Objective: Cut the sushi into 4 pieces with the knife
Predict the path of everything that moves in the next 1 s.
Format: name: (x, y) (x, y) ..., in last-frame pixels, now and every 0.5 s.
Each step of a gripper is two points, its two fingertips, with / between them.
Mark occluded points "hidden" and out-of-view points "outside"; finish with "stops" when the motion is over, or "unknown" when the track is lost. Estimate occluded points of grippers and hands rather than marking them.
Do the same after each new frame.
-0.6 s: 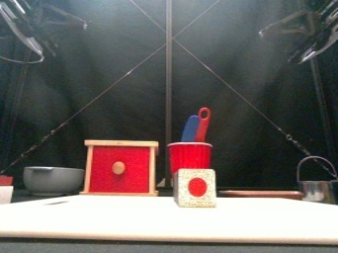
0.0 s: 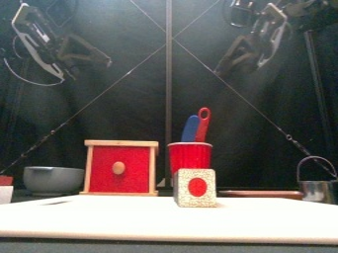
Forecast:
right gripper: (216, 73)/(218, 75) (203, 101)/(201, 103) (202, 122)/(197, 122)

